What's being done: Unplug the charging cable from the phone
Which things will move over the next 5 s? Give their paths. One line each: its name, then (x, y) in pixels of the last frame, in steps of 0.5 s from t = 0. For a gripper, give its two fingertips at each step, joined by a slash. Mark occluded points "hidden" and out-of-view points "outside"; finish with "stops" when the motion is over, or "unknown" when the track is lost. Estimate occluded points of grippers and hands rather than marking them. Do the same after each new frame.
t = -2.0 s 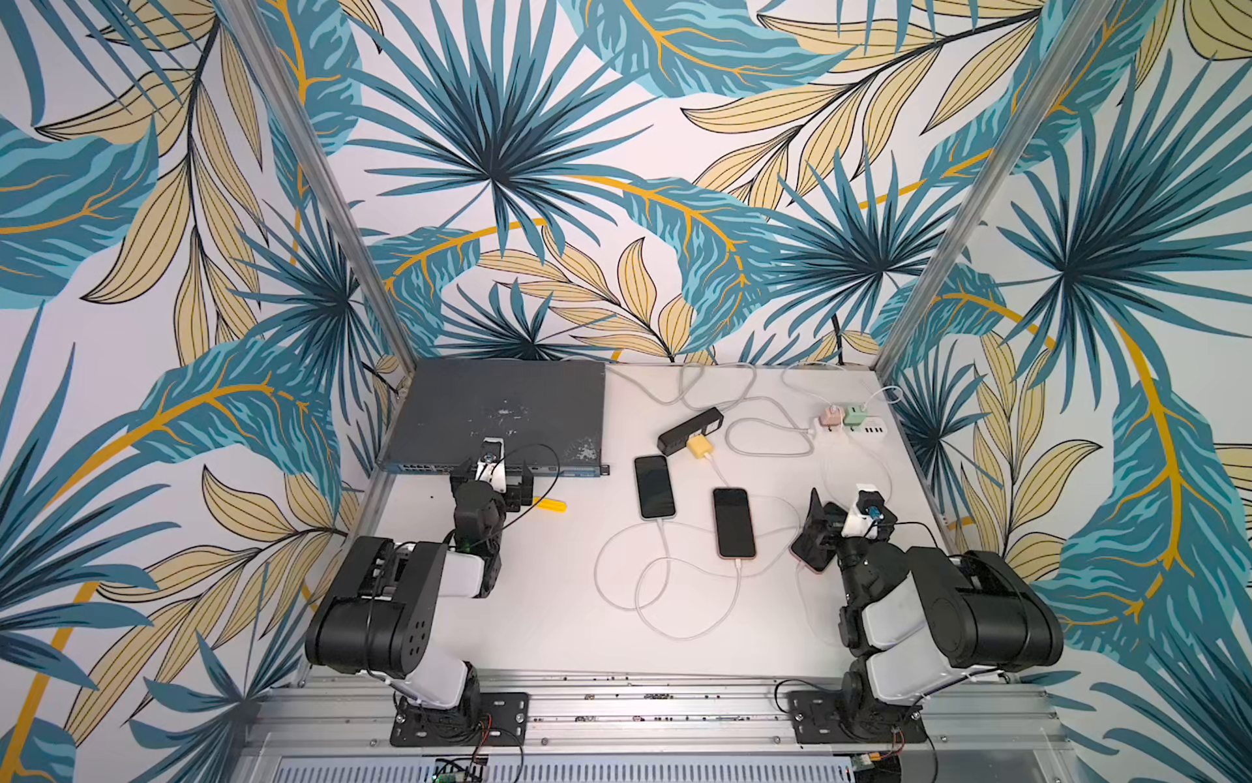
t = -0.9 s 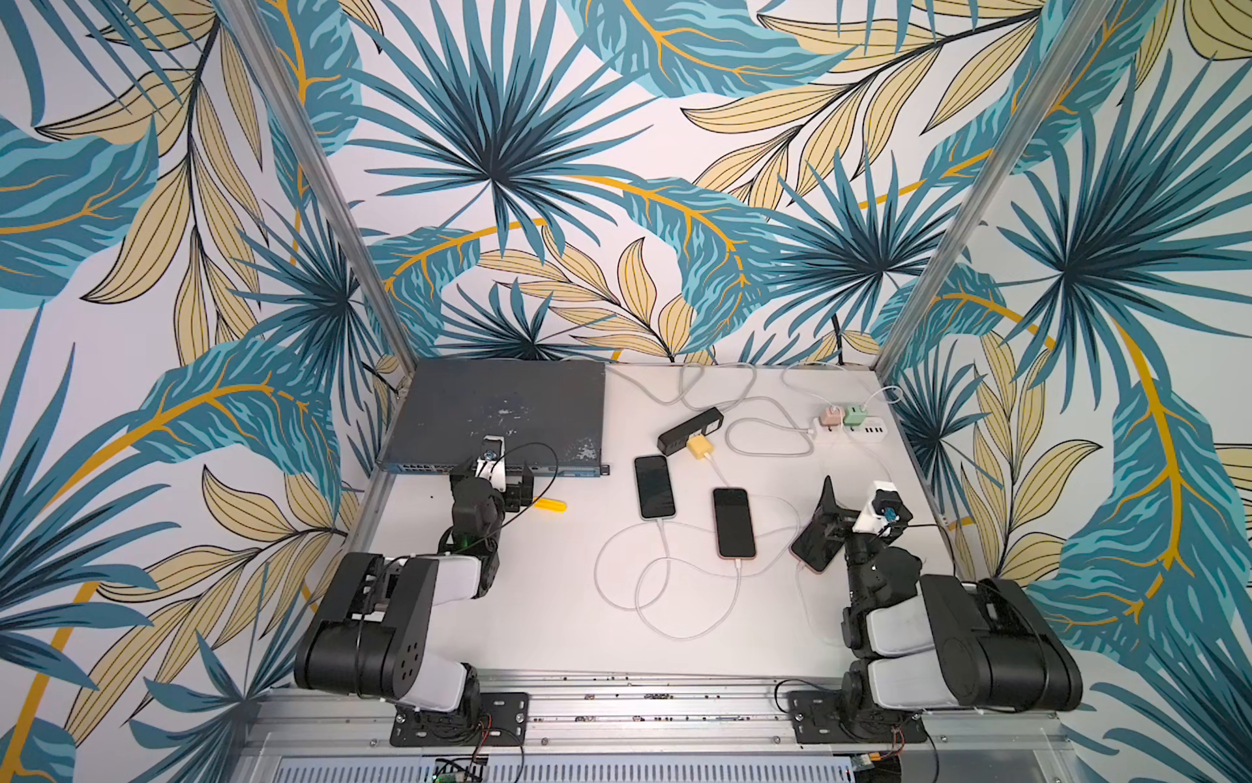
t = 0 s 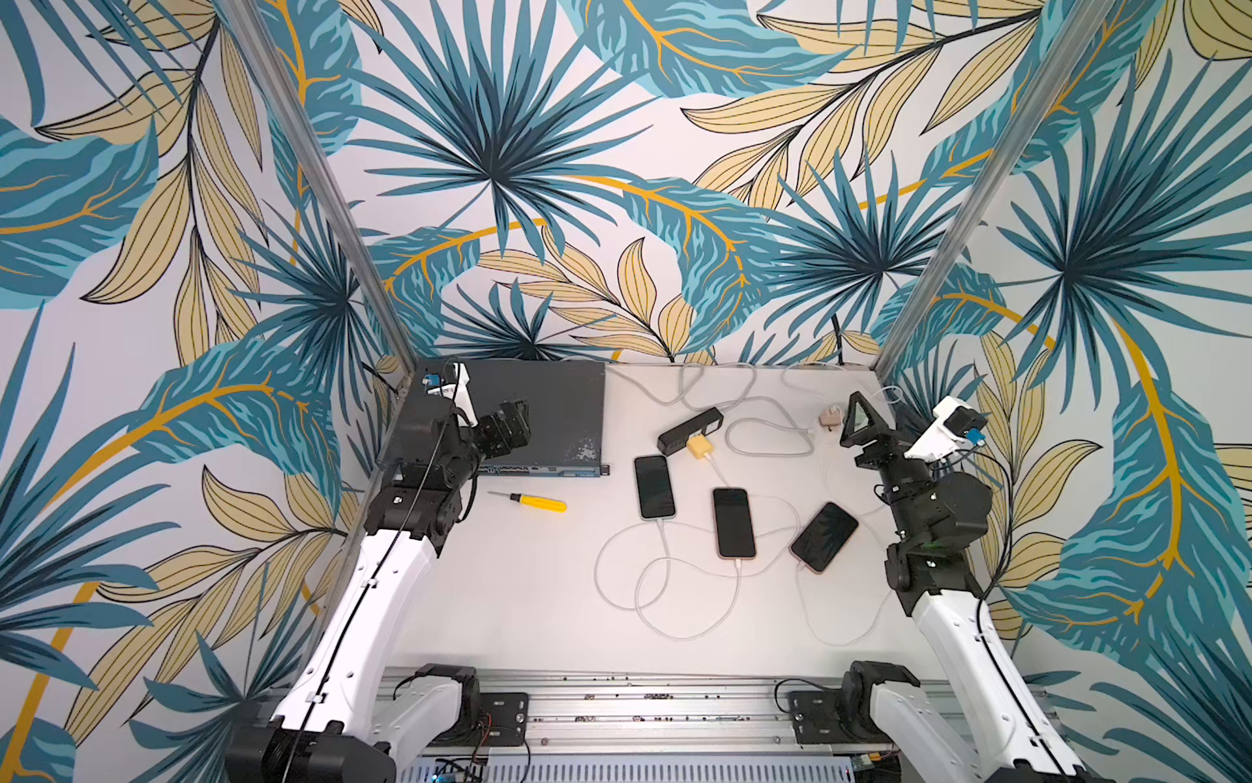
black phone with pink case: (824, 534) (824, 534) (824, 534) (824, 534) (824, 534) (824, 534) (824, 534) (824, 534) (823, 534) (820, 533) (823, 505)
robot's left gripper: (477, 415)/(526, 402) (538, 451)/(589, 447) (593, 471)/(649, 479) (630, 508)/(685, 526) (629, 522)/(683, 540) (624, 532)/(678, 547) (621, 537)/(675, 550) (622, 538)/(675, 550) (620, 542)/(673, 553) (620, 543)/(673, 554) (635, 537)/(687, 550)
robot's right gripper: (855, 393)/(898, 405) (824, 375)/(855, 390) (822, 409)/(862, 435) (814, 483)/(856, 514) (813, 504)/(854, 537) (812, 514)/(855, 546) (811, 516)/(853, 548) (811, 516)/(852, 548) (813, 520)/(846, 545) (810, 516)/(843, 541) (815, 484)/(846, 511)

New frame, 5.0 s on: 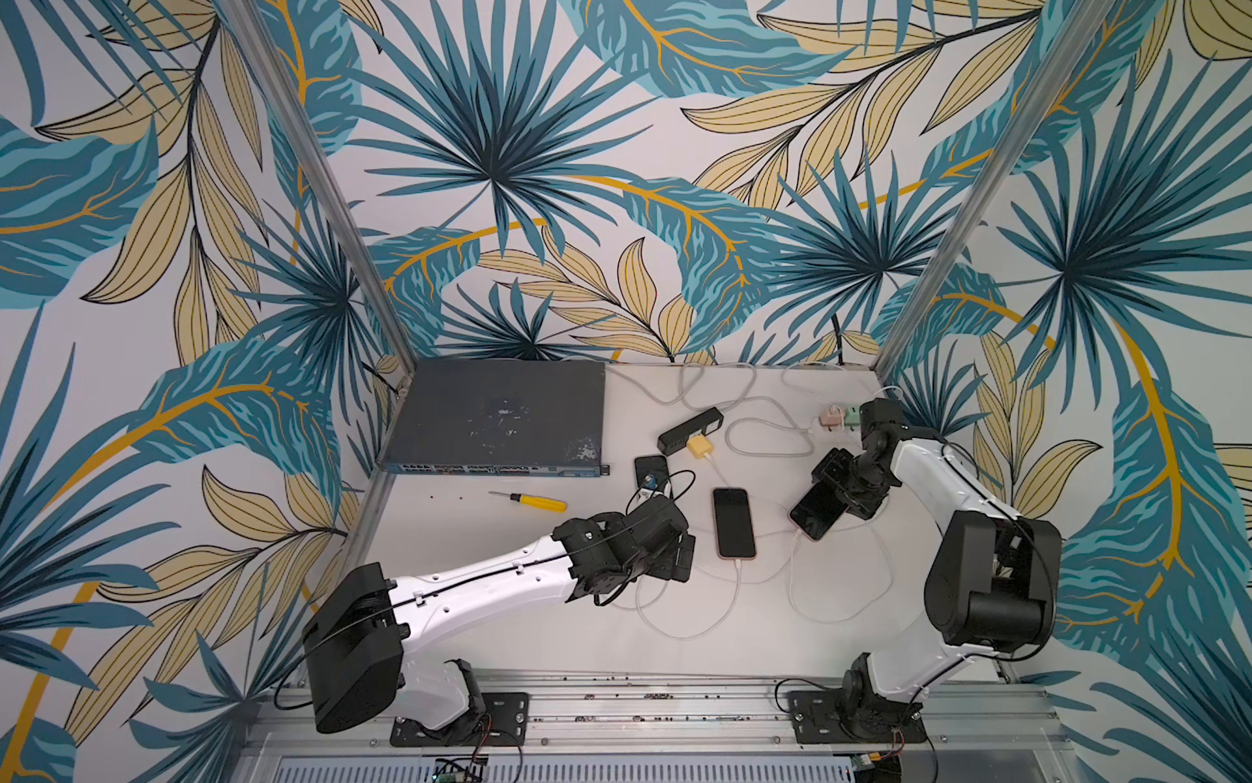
black phone with pink case: (824, 503) (816, 489) (805, 482) (804, 482) (804, 480) (804, 478) (822, 466) (832, 464) (832, 465) (831, 468) (800, 474)
robot's left gripper: (637, 536)/(689, 549) (692, 527)/(741, 544) (750, 529)/(785, 544) (762, 527)/(784, 536) (770, 531)/(771, 532) (772, 530)/(773, 531) (771, 561)/(772, 561) (817, 590)/(818, 591) (793, 584)/(820, 600) (769, 541)/(805, 563) (688, 522)/(724, 537)
robot's right gripper: (815, 482)/(846, 509) (806, 469)/(836, 497) (794, 459)/(824, 486) (792, 456)/(821, 484) (791, 455)/(821, 483) (794, 452)/(823, 480) (813, 442)/(841, 471) (827, 438)/(855, 469) (826, 441)/(853, 472) (823, 445)/(850, 475) (800, 448)/(828, 476)

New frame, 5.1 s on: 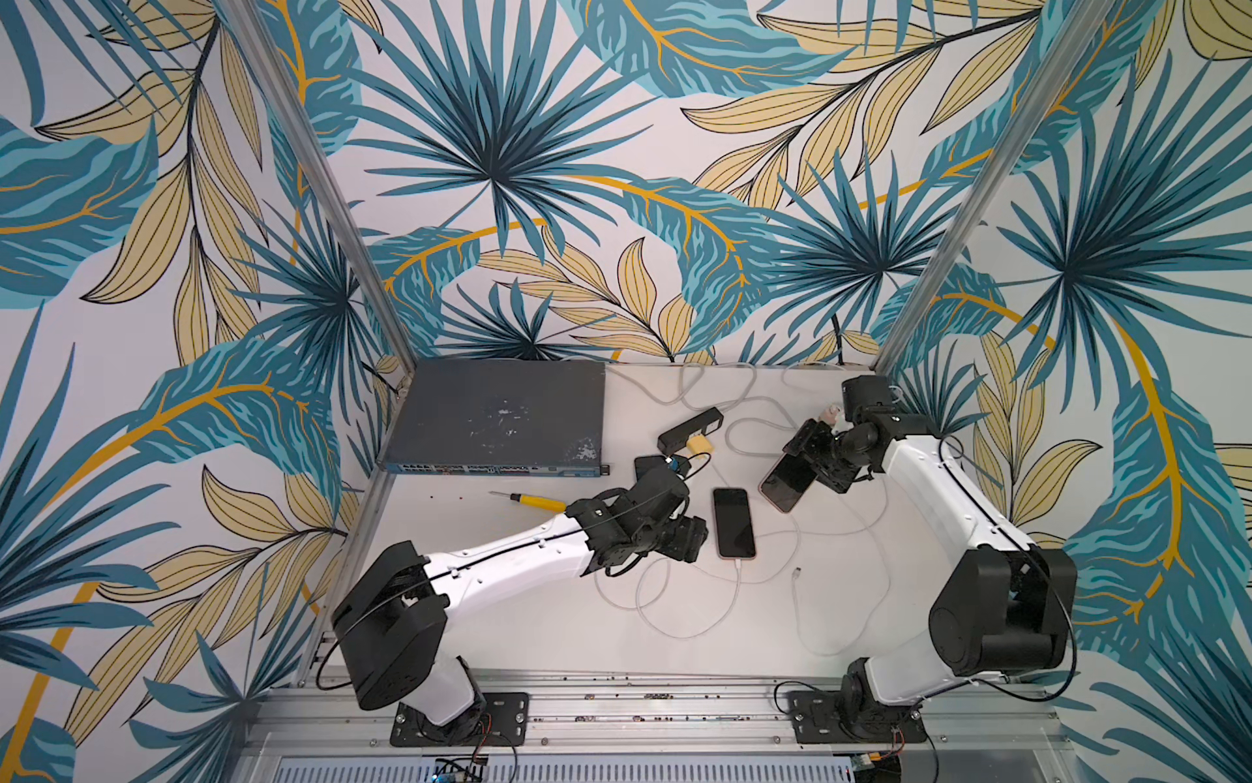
black phone with pink case: (794, 476) (724, 485) (708, 480) (680, 487) (633, 511) (605, 530) (594, 544) stops
robot's left gripper: (669, 520)/(706, 534) (593, 512)/(631, 514) (570, 528)/(607, 527) (561, 535)/(599, 531) (551, 542)/(589, 537) (542, 539)/(580, 533) (538, 541)/(577, 535) (536, 540)/(575, 533) (533, 538)/(577, 531) (563, 531)/(615, 529) (567, 546)/(617, 548)
robot's right gripper: (785, 449)/(815, 476) (709, 462)/(743, 479) (685, 458)/(720, 471) (670, 466)/(706, 475) (610, 493)/(647, 497) (580, 524)/(617, 527) (567, 524)/(604, 529) (568, 529)/(608, 532) (574, 515)/(618, 519) (679, 487)/(722, 501) (691, 506)/(733, 520)

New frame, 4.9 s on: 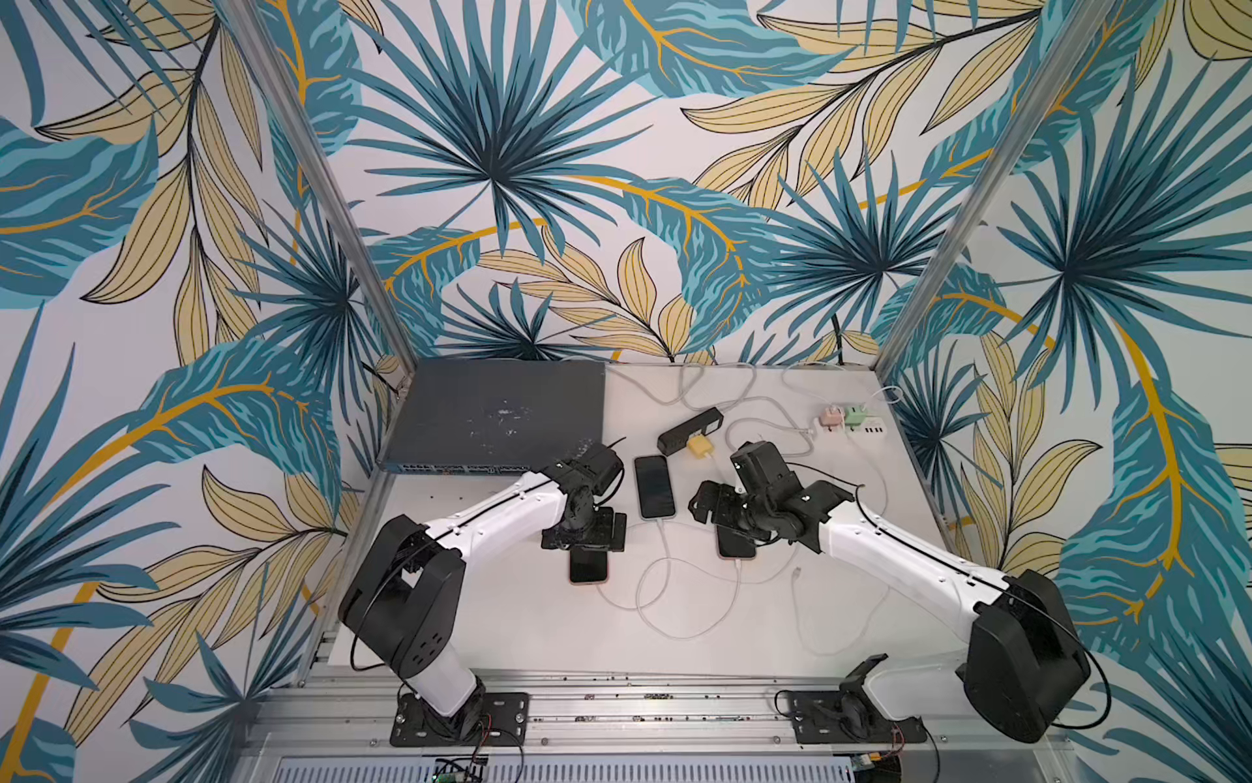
black phone with pink case: (589, 544) (589, 544) (589, 544) (586, 546) (567, 532) (528, 556) (520, 562) stops
robot's left gripper: (567, 544)/(617, 545) (566, 546)/(615, 549) (566, 545)/(614, 547) (571, 544)/(609, 547) (547, 531)/(588, 533) (508, 555)/(549, 557) (502, 561)/(541, 565) (499, 562)/(545, 567) (506, 532)/(547, 534) (571, 516)/(605, 518) (641, 533)/(681, 543)
robot's right gripper: (690, 506)/(733, 520) (693, 511)/(734, 525) (692, 508)/(732, 523) (694, 505)/(734, 520) (691, 502)/(731, 518) (688, 498)/(727, 514) (688, 503)/(726, 518) (690, 502)/(727, 518) (692, 499)/(730, 515) (696, 496)/(735, 511) (725, 507)/(772, 519)

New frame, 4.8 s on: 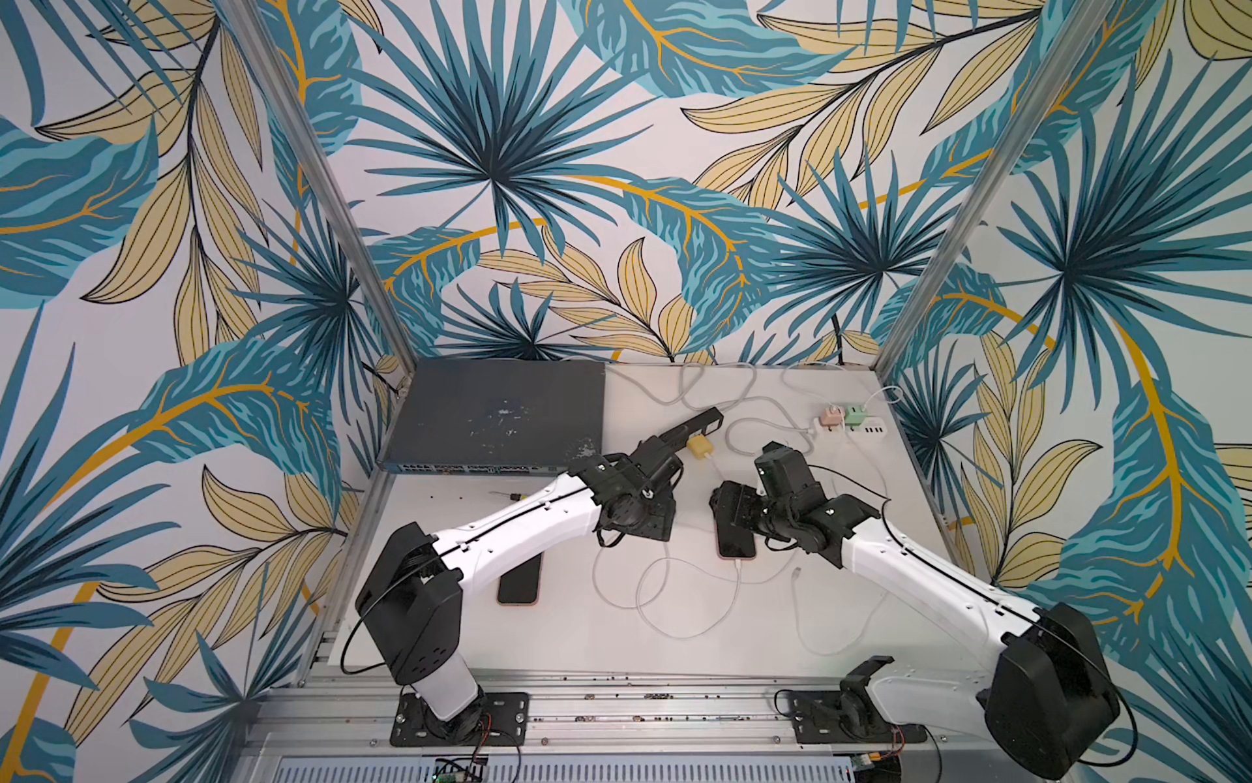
second black phone with pink case: (734, 523) (734, 523) (734, 523) (734, 523) (732, 523) (732, 504) (735, 494) stops
robot's left gripper: (627, 518)/(665, 525) (632, 547)/(674, 558) (620, 556)/(662, 565) (618, 559)/(660, 568) (618, 560)/(660, 569) (636, 561)/(677, 569) (700, 562)/(737, 572) (719, 566)/(744, 573) (729, 568)/(732, 569) stops
robot's right gripper: (712, 501)/(755, 515) (725, 507)/(771, 517) (714, 506)/(759, 513) (712, 514)/(757, 519) (712, 511)/(749, 514) (711, 493)/(748, 496) (714, 480)/(751, 484) (714, 477)/(752, 482) (713, 477)/(750, 483) (718, 475)/(755, 482) (723, 477)/(760, 485)

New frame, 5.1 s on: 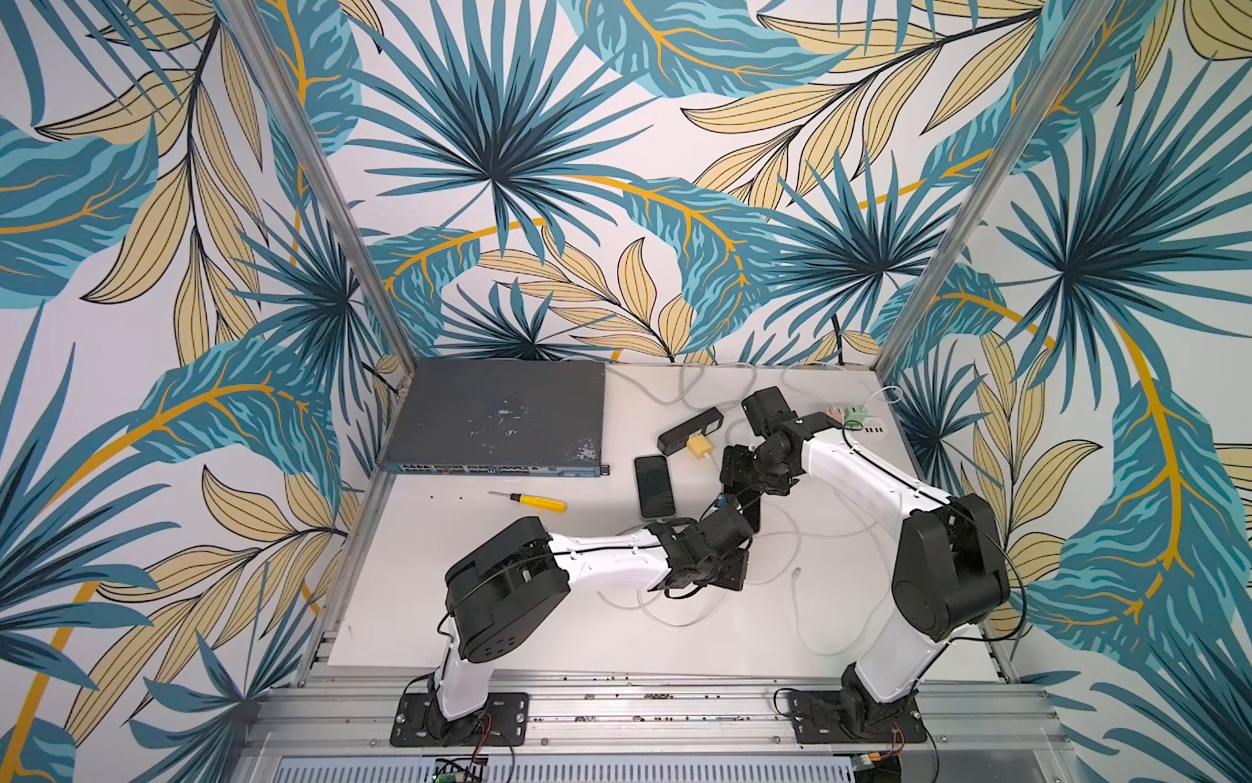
robot's left gripper: (737, 570)/(739, 571) (739, 569)/(741, 569) (739, 569)/(741, 569) (739, 569)/(740, 569) (736, 572)/(738, 572) (717, 582)/(742, 588) (709, 542)/(738, 546) (722, 533)/(747, 537) (732, 531)/(740, 532) (735, 534)/(736, 534) (736, 540)/(738, 540)

